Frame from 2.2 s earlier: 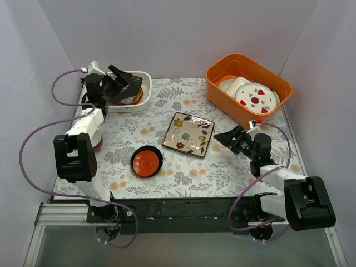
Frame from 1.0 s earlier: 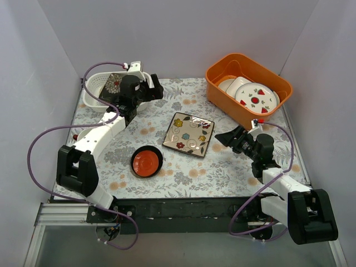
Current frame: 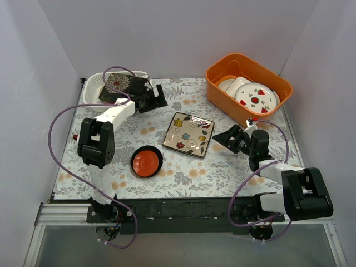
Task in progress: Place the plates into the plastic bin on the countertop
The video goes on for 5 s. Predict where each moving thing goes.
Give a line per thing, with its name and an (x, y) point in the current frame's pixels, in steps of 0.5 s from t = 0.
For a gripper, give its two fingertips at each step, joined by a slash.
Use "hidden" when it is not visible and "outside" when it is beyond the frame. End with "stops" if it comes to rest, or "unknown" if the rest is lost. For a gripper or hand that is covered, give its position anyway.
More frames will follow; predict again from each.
robot's left gripper: (151, 109)/(167, 105) (157, 113)/(173, 107) (161, 117)/(175, 111) (165, 123)/(180, 118) (169, 124)/(184, 119) (174, 125)/(188, 121) (179, 126)/(191, 121) (180, 125)/(190, 120) (183, 121)/(190, 116) (186, 120)/(192, 118) (188, 119)/(189, 119)
robot's right gripper: (214, 137)/(222, 142) (213, 138)/(221, 143) (211, 140)/(219, 145) (209, 140)/(217, 145) (208, 140)/(215, 145) (208, 140)/(213, 144) (210, 145)/(211, 145) stops

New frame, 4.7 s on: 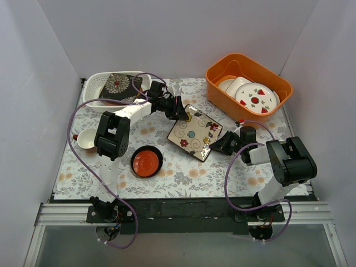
square cream floral plate: (195, 133) (196, 133) (196, 133) (196, 133) (186, 124) (174, 113) (160, 103) (147, 97) (141, 92) (132, 88) (118, 88)
robot's left gripper: (186, 120)/(190, 119) (188, 119)/(189, 119) (189, 119)/(190, 118) (187, 121)/(187, 120) (175, 114)/(175, 114) (158, 103)/(158, 102) (146, 96)/(147, 96) (130, 94)/(130, 94) (125, 94)/(125, 93) (117, 90)/(117, 89) (99, 92)/(99, 91)
robot's right gripper: (210, 146)/(210, 147) (210, 146)/(210, 147) (209, 146)/(211, 148) (206, 141)/(211, 144) (206, 136)/(213, 140) (206, 135)/(214, 139) (206, 136)/(214, 140) stops

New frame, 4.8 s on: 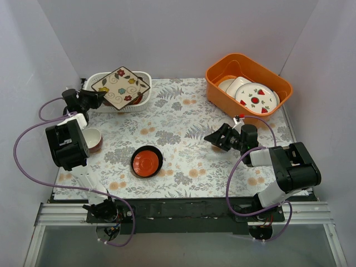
square cream floral plate: (121, 88) (111, 87) (113, 87) (120, 86) stops
robot's left gripper: (105, 93)/(105, 91) (97, 94)/(97, 93) (98, 91)/(98, 90) (108, 92)/(108, 91) (109, 94)/(109, 91) (106, 99)/(108, 83) (104, 98)/(107, 81) (106, 100)/(111, 83) (117, 106)/(123, 91) (125, 115)/(133, 101) (121, 128)/(131, 115)
robot's right gripper: (205, 137)/(212, 142) (205, 137)/(212, 141) (205, 136)/(212, 140) (205, 136)/(211, 140) (204, 136)/(211, 140) (205, 134)/(212, 138) (206, 132)/(213, 135) (206, 132)/(213, 136) (205, 135)/(212, 138) (199, 136)/(207, 138) (181, 139)/(188, 138)

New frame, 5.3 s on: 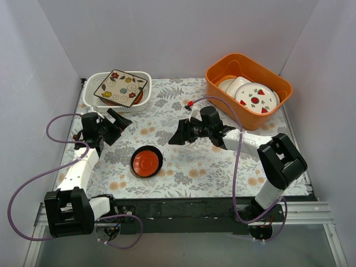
small red saucer: (146, 163) (146, 163) (146, 163) (146, 163) (146, 164) (146, 164) (150, 163) (156, 159) (161, 153) (162, 152) (164, 150)
robot's left gripper: (120, 134)/(131, 121) (123, 144)/(134, 132) (123, 146)/(135, 135) (126, 149)/(138, 138) (126, 149)/(138, 138) (127, 149)/(139, 138) (129, 146)/(141, 136) (135, 145)/(146, 137) (149, 149)/(158, 144) (158, 150)/(159, 150) (158, 150)/(159, 149)
robot's right gripper: (169, 142)/(176, 140) (158, 148)/(164, 145) (153, 152)/(158, 148) (152, 157)/(157, 154) (151, 157)/(156, 154) (152, 155)/(152, 155) (156, 155)/(156, 155) (163, 150)/(163, 150) (169, 145)/(169, 145) (171, 143)/(171, 143) (171, 143)/(172, 143)

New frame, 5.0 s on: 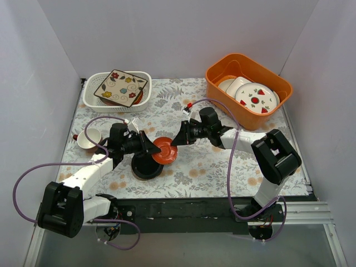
small red saucer: (164, 150) (161, 151) (160, 146) (159, 135) (159, 116) (150, 103) (141, 94) (126, 81) (126, 87) (127, 88) (128, 89)
robot's left gripper: (159, 150)/(160, 149) (156, 151)/(157, 151) (154, 146)/(156, 146) (154, 136)/(156, 135) (154, 116)/(155, 116) (143, 104)/(144, 103) (136, 96)/(137, 95) (123, 84)/(124, 83) (123, 91)/(124, 90) (120, 95)/(127, 85) (115, 95)/(125, 81)
robot's right gripper: (170, 144)/(172, 143) (169, 141)/(177, 138) (171, 140)/(179, 136) (173, 138)/(183, 135) (176, 137)/(185, 134) (178, 138)/(187, 135) (178, 138)/(187, 135) (179, 139)/(187, 136) (178, 141)/(187, 139) stops

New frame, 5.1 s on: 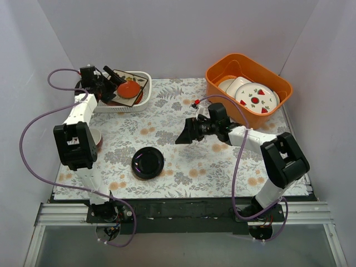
round black plate: (147, 162) (147, 162) (147, 162) (147, 162) (149, 163) (150, 163) (154, 160) (157, 153) (164, 149) (166, 146) (166, 145)
translucent brown plate: (147, 166) (147, 166) (147, 166) (147, 166) (149, 167) (153, 169) (156, 169) stops
robot's left gripper: (115, 95)/(125, 81) (118, 106)/(128, 92) (123, 122)/(133, 109) (127, 138)/(137, 126) (128, 139)/(138, 127) (128, 140)/(138, 128) (130, 141)/(141, 129) (141, 144)/(153, 135) (148, 146)/(159, 139) (158, 149)/(161, 147) (161, 148)/(162, 148)
robot's right gripper: (175, 142)/(183, 139) (168, 149)/(176, 146) (162, 152)/(169, 149) (160, 154)/(165, 152) (160, 156)/(161, 156) (161, 155)/(161, 155) (165, 152)/(165, 152) (170, 147)/(170, 147) (177, 145)/(177, 145) (179, 143)/(179, 143) (180, 142)/(180, 142)

